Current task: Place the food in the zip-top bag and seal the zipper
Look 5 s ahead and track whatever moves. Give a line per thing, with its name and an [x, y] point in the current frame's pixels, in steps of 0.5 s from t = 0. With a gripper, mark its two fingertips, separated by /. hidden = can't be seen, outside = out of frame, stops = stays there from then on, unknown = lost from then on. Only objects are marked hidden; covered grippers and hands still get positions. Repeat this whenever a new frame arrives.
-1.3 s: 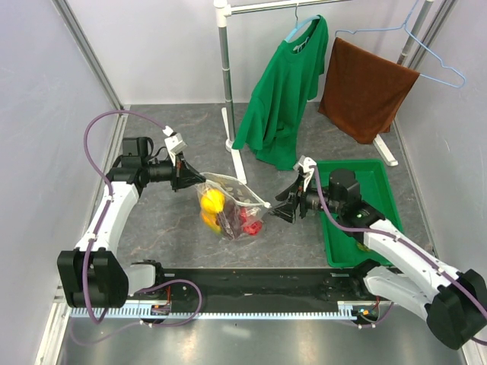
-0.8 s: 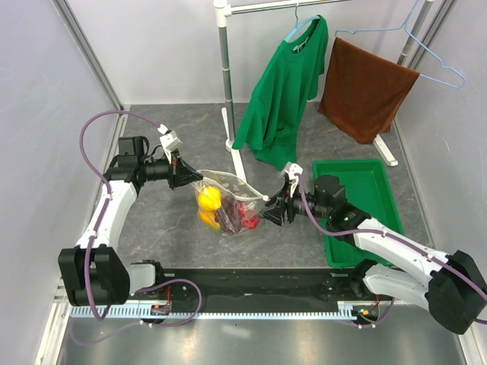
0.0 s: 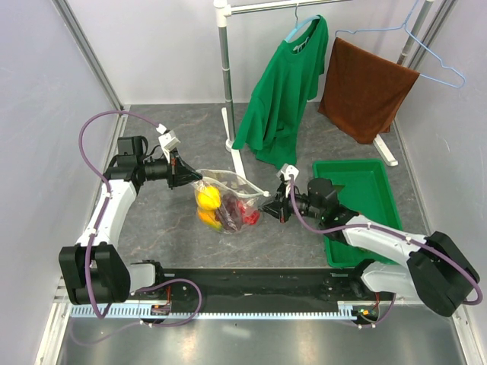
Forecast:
clear polka-dot zip-top bag of toy food: [227, 202] [225, 201] [224, 201] [224, 200] [224, 197] [226, 196] [232, 193] [234, 197] [235, 200] stops
robot's left gripper: [202, 176]/[202, 176] [200, 176]/[200, 176] [200, 177]/[200, 177] [201, 177]/[201, 177] [201, 177]/[201, 177] [201, 177]/[201, 177] [196, 167]/[196, 167] [202, 170]/[206, 184] [256, 175]/[256, 193] [271, 187]/[271, 199] [265, 191]/[265, 192]
robot's right gripper: [259, 208]/[259, 208] [266, 197]/[267, 195] [260, 213]/[267, 201] [253, 204]/[256, 199] [250, 197]/[252, 195] [250, 195]/[250, 195] [265, 186]/[265, 186] [266, 196]/[266, 196] stops

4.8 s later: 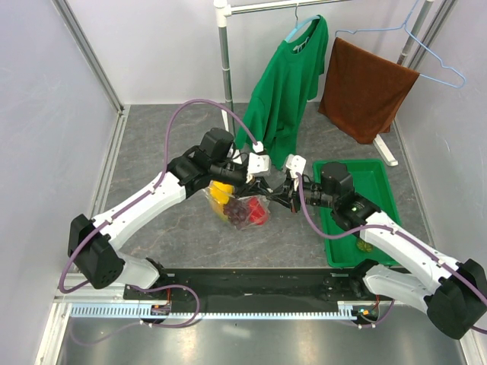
clear polka-dot zip-top bag of toy food: [236, 202] [237, 202] [240, 201] [240, 201] [240, 202] [240, 204] [236, 182] [242, 192] [248, 212] [245, 223] [243, 225]
robot's left gripper: [270, 191]/[270, 194] [253, 186]/[253, 187] [221, 177]/[221, 178] [195, 176]/[196, 178] [204, 164]/[207, 183] [231, 176]/[230, 192] [235, 171]/[235, 171] [240, 174]/[240, 174] [249, 229]/[249, 229] [250, 238]/[250, 254] [194, 146]/[210, 162]
robot's right gripper: [267, 196]/[267, 196] [268, 196]/[268, 196] [272, 193]/[272, 193] [276, 193]/[276, 193] [275, 195]/[275, 195] [275, 196]/[275, 196] [270, 201]/[279, 182] [284, 157]/[302, 143] [287, 163]/[304, 149] [289, 173]/[306, 159] [301, 178]/[321, 165]

